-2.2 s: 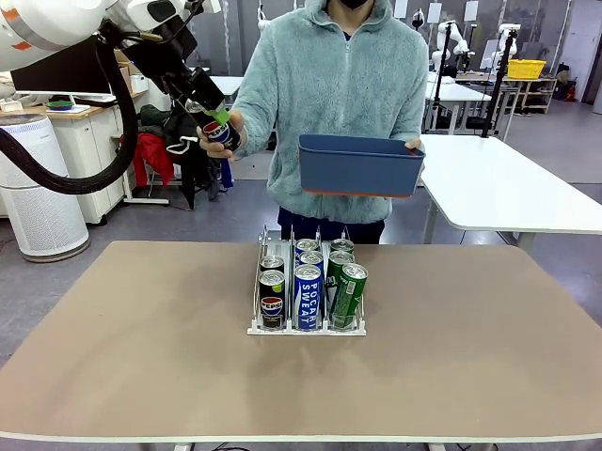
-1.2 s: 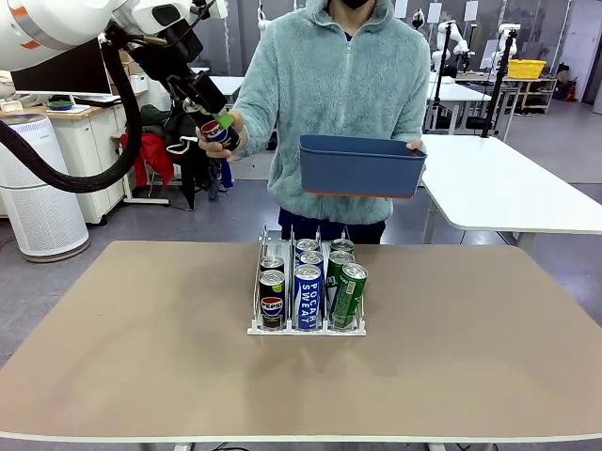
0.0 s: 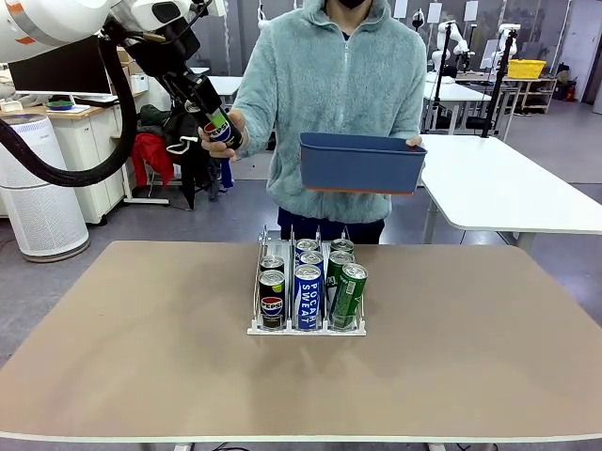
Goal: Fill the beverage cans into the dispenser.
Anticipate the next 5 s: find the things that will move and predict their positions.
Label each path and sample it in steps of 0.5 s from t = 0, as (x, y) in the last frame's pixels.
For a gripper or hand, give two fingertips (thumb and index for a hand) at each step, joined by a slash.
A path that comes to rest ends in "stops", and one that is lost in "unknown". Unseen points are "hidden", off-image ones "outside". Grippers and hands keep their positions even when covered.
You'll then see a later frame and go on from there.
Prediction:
black Pepsi can: (217, 124) (217, 125) (217, 126) (217, 127) (217, 128) (217, 128) (219, 132) (229, 155) (236, 175) (239, 190) (243, 206)
human hand on the left: (231, 113)/(200, 129) (231, 113)/(201, 129) (231, 113)/(201, 130) (238, 109)/(192, 135) (247, 103)/(181, 140) (265, 112)/(218, 149) (300, 130)/(292, 167) (305, 130)/(296, 167) (308, 131)/(299, 167) stops
robot's left gripper: (221, 124)/(205, 115) (222, 124)/(205, 115) (222, 124)/(205, 116) (222, 125)/(206, 117) (222, 125)/(206, 117) (222, 125)/(206, 117) (222, 125)/(206, 117) (232, 132)/(213, 125) (250, 195)/(228, 184) (251, 201)/(229, 190) (256, 207)/(231, 197)

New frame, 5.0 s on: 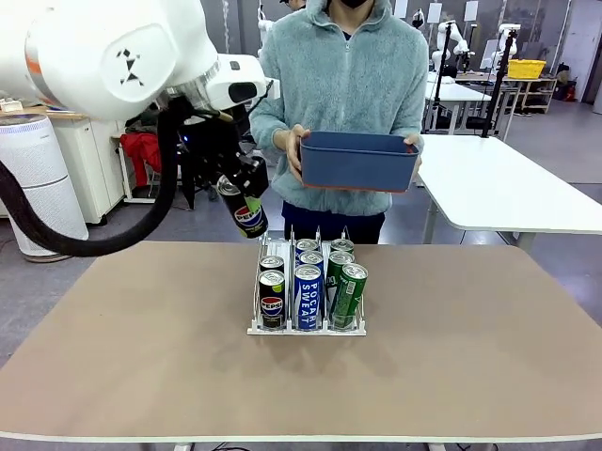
black Pepsi can: (243, 206) (262, 264) (269, 304) (262, 302) (263, 302) (264, 302) (262, 300) (265, 292) (268, 289) (268, 296) (270, 299)
black Pepsi can: (272, 299) (272, 299) (272, 299) (272, 299) (272, 299) (272, 298) (273, 295) (276, 288) (277, 283) stops
black Pepsi can: (273, 283) hidden (273, 283) (273, 283) (273, 283) (273, 282) (273, 281) (274, 275) (274, 269) stops
robot's left gripper: (256, 207)/(231, 197) (278, 268)/(251, 254) (282, 310)/(260, 293) (272, 304)/(252, 289) (275, 307)/(255, 292) (273, 308)/(254, 293) (270, 306)/(251, 293) (272, 295)/(254, 283) (277, 294)/(260, 282) (276, 300)/(260, 290) (278, 303)/(261, 293)

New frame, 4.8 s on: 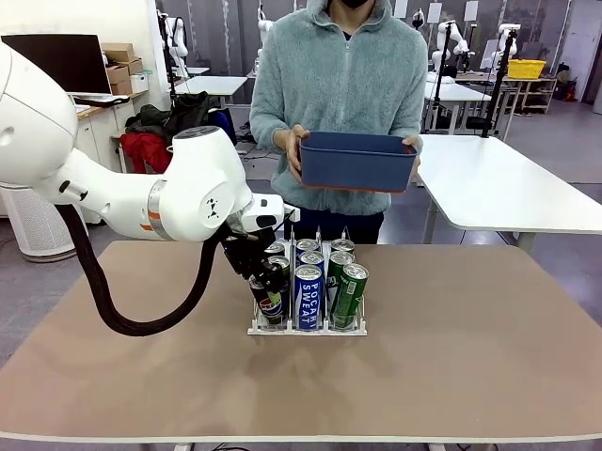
robot's left gripper: (277, 302)/(260, 292) (284, 304)/(259, 290) (290, 299)/(263, 282) (285, 282)/(256, 264) (285, 276)/(255, 257) (285, 278)/(255, 259) (285, 278)/(255, 259) (282, 271)/(253, 251) (233, 190)/(211, 171) (213, 90)/(193, 75) (208, 49)/(186, 35)

